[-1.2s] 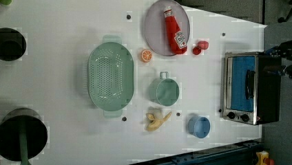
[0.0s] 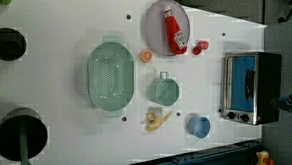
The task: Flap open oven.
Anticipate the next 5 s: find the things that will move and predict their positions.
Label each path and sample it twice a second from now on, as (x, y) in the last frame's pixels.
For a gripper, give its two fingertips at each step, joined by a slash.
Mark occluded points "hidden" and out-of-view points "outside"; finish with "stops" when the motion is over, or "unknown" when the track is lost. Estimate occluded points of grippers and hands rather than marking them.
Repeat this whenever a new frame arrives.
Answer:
blue oven door with black handle: (243, 84) (243, 84) (243, 84) (243, 84) (243, 84) (243, 84) (243, 84) (241, 84) (232, 84) (225, 83) (222, 83)
robot gripper: (271, 101)/(273, 105) (270, 100)/(273, 104) (271, 95)/(273, 98) (269, 90)/(271, 92) (258, 88)/(260, 89) (251, 87)/(253, 88) (247, 86)/(249, 87) (241, 85)/(243, 86) (225, 84)/(227, 85) (214, 82)/(217, 83) (215, 79)/(217, 81)

